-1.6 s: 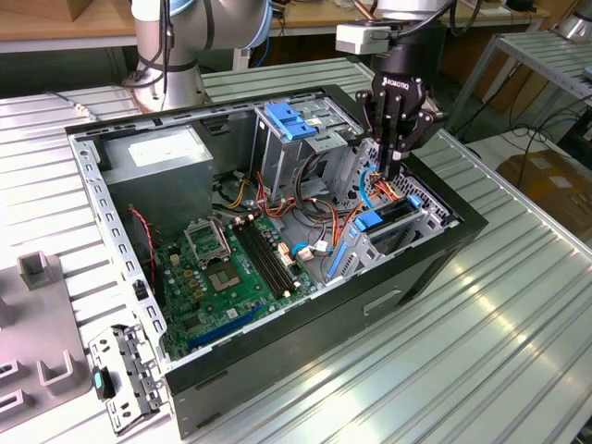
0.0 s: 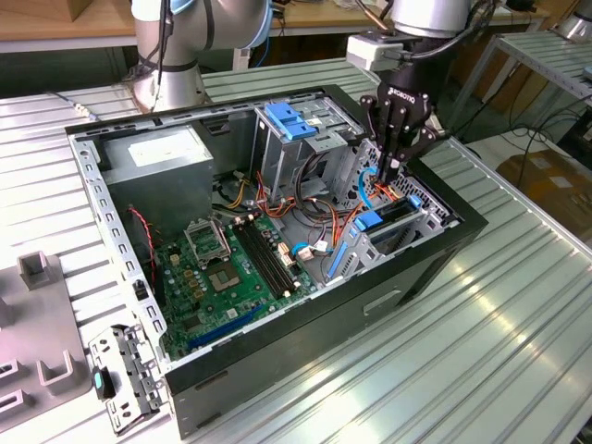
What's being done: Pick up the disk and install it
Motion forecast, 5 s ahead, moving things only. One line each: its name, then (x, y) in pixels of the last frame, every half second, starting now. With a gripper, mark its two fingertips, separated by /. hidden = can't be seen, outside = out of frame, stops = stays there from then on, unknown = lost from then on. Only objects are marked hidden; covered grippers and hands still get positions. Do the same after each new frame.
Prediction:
gripper: (384, 178)/(387, 180) (385, 182)/(388, 184) (381, 179)/(384, 182) (383, 183)/(386, 186) (383, 187)/(386, 190) (385, 192)/(388, 195) (385, 192)/(388, 195) (388, 193)/(391, 196) (389, 197)/(392, 200) stops

